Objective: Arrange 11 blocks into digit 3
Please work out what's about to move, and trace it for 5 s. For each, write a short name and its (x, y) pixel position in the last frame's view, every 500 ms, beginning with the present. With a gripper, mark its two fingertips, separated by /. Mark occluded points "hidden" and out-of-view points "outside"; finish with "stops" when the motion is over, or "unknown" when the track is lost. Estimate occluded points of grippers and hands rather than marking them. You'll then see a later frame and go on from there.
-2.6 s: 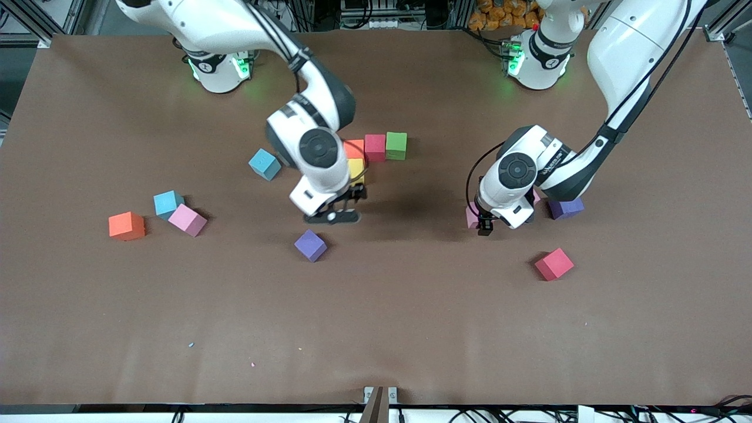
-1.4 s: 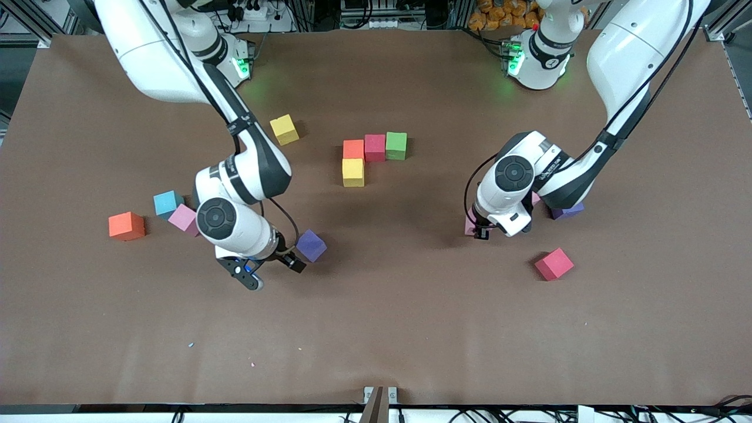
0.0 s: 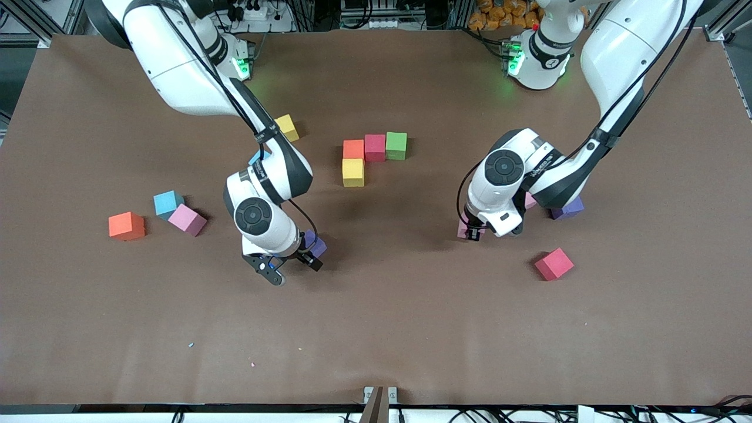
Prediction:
purple cube: (310, 246) (310, 246) (312, 246) (320, 246) (333, 237) (349, 225) (356, 217) (357, 212) stops
robot's right gripper: (290, 245)/(314, 263) (293, 240)/(316, 258) (298, 239)/(317, 255) (305, 242)/(319, 252) (323, 237)/(340, 242) (338, 229)/(357, 227) (342, 216)/(360, 211) (343, 208)/(360, 204) stops

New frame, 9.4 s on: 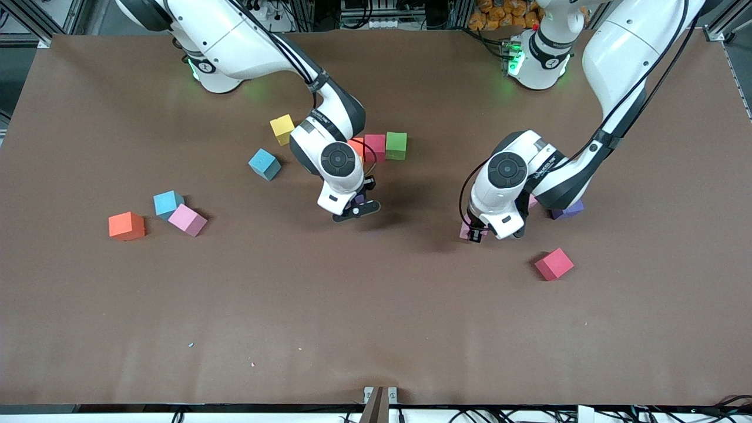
robot's right gripper: (343, 196)/(359, 191) (343, 196)/(359, 191) (343, 196)/(359, 191) (342, 196)/(359, 192) (342, 196)/(359, 192) (341, 196)/(358, 192) (341, 196)/(358, 192) (338, 195)/(359, 191) (333, 196)/(362, 190) (333, 196)/(363, 191) (302, 205)/(336, 199)

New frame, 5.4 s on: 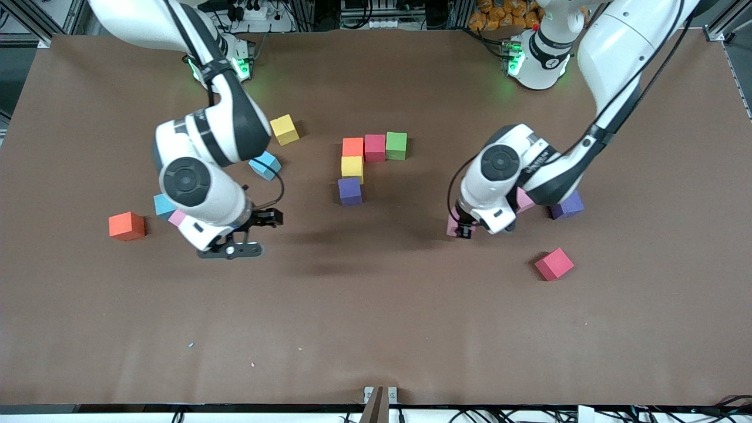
pink cube: (459, 224) (416, 202) (390, 195) (380, 194) (374, 193) stops
robot's left gripper: (460, 232)/(462, 215) (417, 209)/(415, 192) (389, 202)/(387, 185) (374, 200)/(373, 183) (373, 199)/(372, 183) (372, 199)/(371, 183) (372, 204)/(371, 177) (367, 195)/(367, 167) (375, 195)/(375, 165) (421, 226)/(426, 194) (483, 256)/(498, 226)
robot's right gripper: (237, 225)/(274, 223) (188, 229)/(226, 229) (133, 213)/(174, 215) (132, 201)/(170, 203) (148, 201)/(179, 193) (180, 204)/(205, 186) (176, 221)/(198, 197) (174, 224)/(194, 199) (177, 229)/(195, 204) (181, 226)/(194, 208) (181, 222)/(193, 209)

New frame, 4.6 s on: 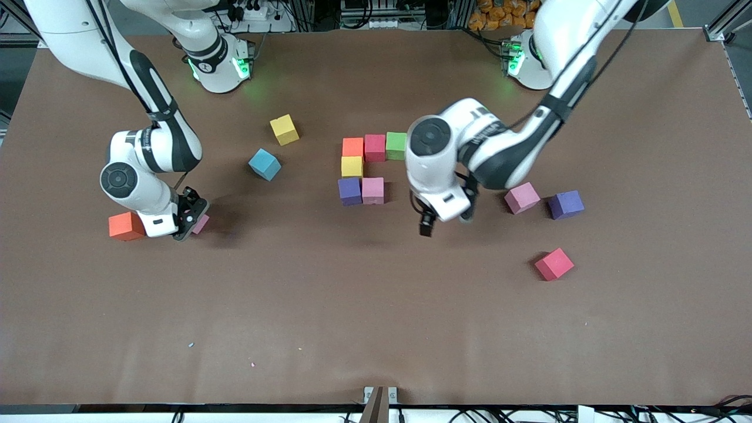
pink cube: (192, 219) (192, 218) (204, 219) (239, 216) (281, 214) (306, 230) (330, 237) (341, 233) (344, 229) (347, 225) (349, 221)
crimson cube: (553, 264) hidden (553, 264) (553, 264) (553, 264) (553, 264) (555, 262) (553, 262) (535, 262) (493, 254) (469, 239)
robot's left gripper: (429, 230)/(436, 198) (491, 259)/(507, 229) (531, 268)/(557, 246) (544, 269)/(575, 256) (551, 271)/(580, 257) (551, 274)/(577, 257) (552, 273)/(571, 260) (551, 272)/(567, 261) (535, 273)/(547, 259) (494, 265)/(502, 249) (474, 252)/(479, 234)
robot's right gripper: (182, 226)/(194, 209) (180, 221)/(193, 208) (191, 220)/(206, 209) (228, 214)/(245, 208) (271, 209)/(289, 207) (297, 225)/(316, 226) (321, 230)/(339, 232) (331, 226)/(349, 228) (335, 223)/(352, 224) (337, 218)/(355, 219) (340, 215)/(358, 216)

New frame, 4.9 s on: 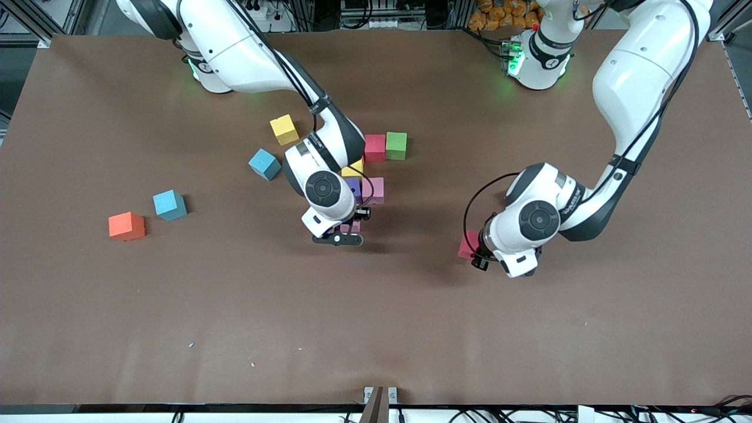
crimson cube: (472, 244) (462, 224) (448, 206) (426, 196) (409, 189) (403, 189) (400, 189) stops
robot's left gripper: (475, 256)/(480, 239) (470, 233)/(474, 215) (453, 212)/(454, 195) (425, 198)/(425, 181) (413, 196)/(412, 179) (407, 195)/(406, 178) (403, 195)/(403, 178) (401, 195)/(401, 178) stops
robot's right gripper: (339, 216)/(357, 217) (341, 214)/(358, 214) (341, 213)/(358, 213) (342, 212)/(359, 211) (338, 209)/(363, 209) (336, 209)/(365, 209) (329, 210)/(359, 210) (302, 210)/(333, 211) (280, 201)/(311, 198) (258, 173)/(288, 167) (244, 160)/(272, 146)

